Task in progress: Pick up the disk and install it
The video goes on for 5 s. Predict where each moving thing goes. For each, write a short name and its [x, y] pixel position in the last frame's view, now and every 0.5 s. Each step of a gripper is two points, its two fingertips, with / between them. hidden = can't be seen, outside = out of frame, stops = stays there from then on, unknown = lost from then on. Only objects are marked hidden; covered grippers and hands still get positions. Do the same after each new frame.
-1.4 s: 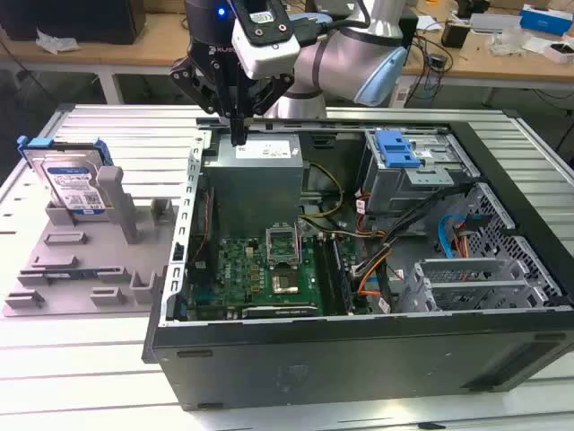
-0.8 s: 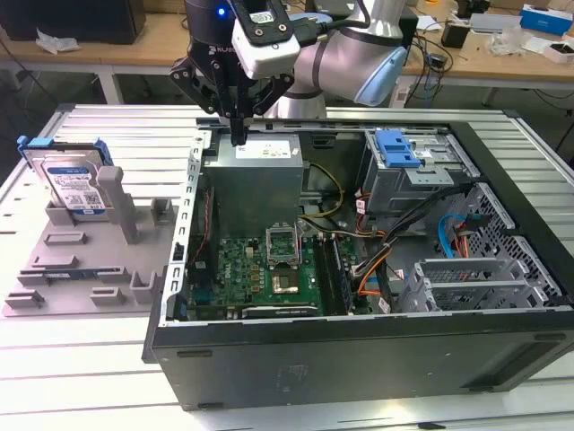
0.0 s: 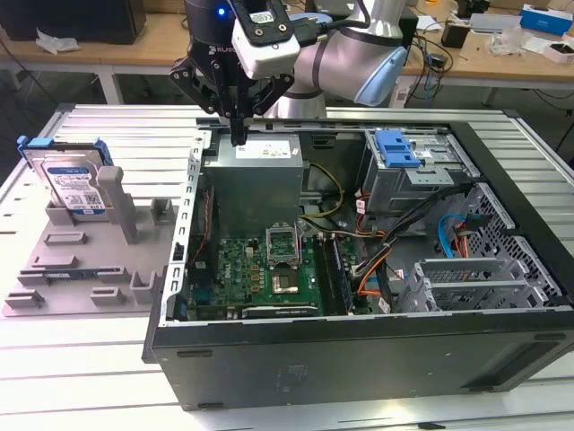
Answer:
gripper: [238, 140]/[238, 140] [229, 139]/[229, 139] [209, 131]/[209, 131] [194, 122]/[194, 122] [174, 119]/[174, 119] [153, 118]/[153, 118] [133, 117]/[132, 117] [112, 117]/[111, 117] [94, 116]/[94, 116] [77, 115]/[76, 115] [74, 115]/[73, 115]

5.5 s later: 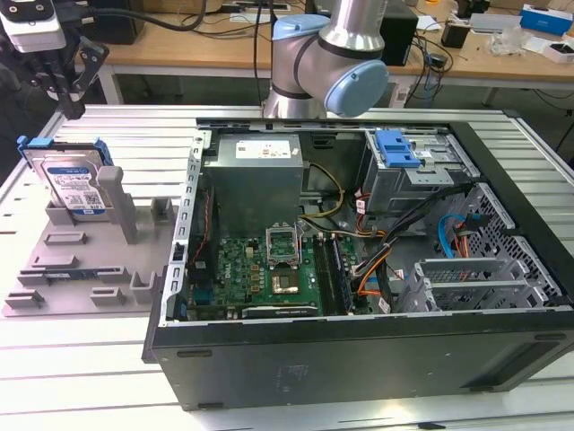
gripper: [73, 115]/[73, 115] [73, 115]/[73, 115] [73, 115]/[73, 115] [73, 115]/[73, 115] [73, 115]/[73, 115] [73, 116]/[72, 116] [72, 117]/[71, 117] [83, 116]/[59, 119] [87, 115]/[54, 120] stops

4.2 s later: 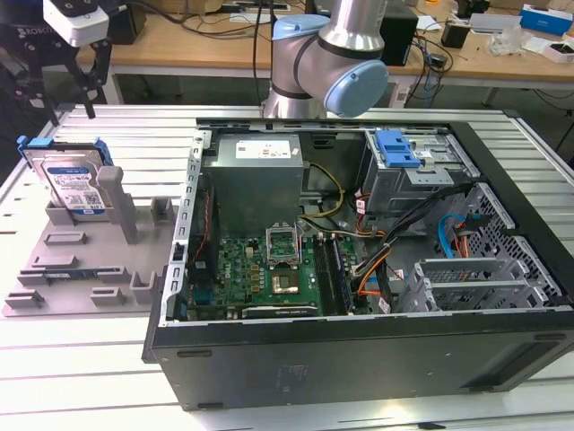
gripper: [87, 114]/[55, 121] [88, 114]/[57, 122] [88, 115]/[57, 125] [87, 116]/[58, 126] [87, 116]/[59, 128] [86, 116]/[61, 129] [86, 116]/[62, 130] [85, 116]/[64, 131] [84, 117]/[66, 132] [84, 117]/[68, 133] [83, 118]/[70, 134]

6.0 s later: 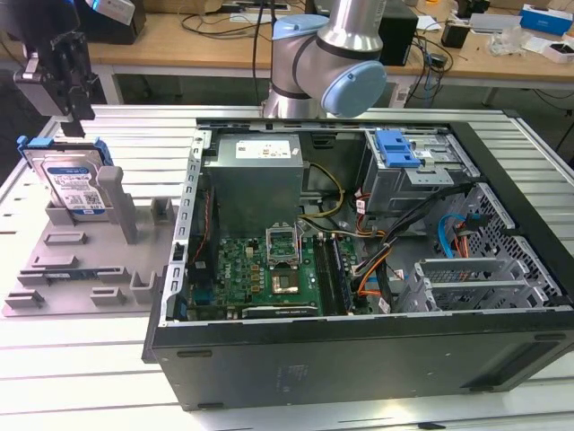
gripper: [84, 119]/[74, 135] [84, 118]/[75, 134] [89, 114]/[80, 129] [82, 115]/[73, 129] [66, 117]/[56, 132] [54, 119]/[43, 134] [50, 119]/[39, 134] [46, 125]/[36, 140] [46, 130]/[36, 146] [45, 133]/[35, 148] [47, 135]/[36, 151]

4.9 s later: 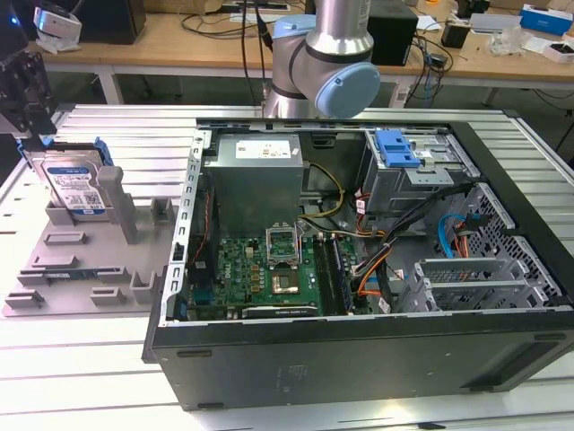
gripper: [46, 135]/[36, 150] [47, 136]/[37, 152] [48, 137]/[38, 152] [48, 138]/[38, 153] [48, 140]/[38, 155] [49, 141]/[39, 157] [50, 142]/[39, 158] [50, 144]/[40, 160] [50, 146]/[40, 162] stops

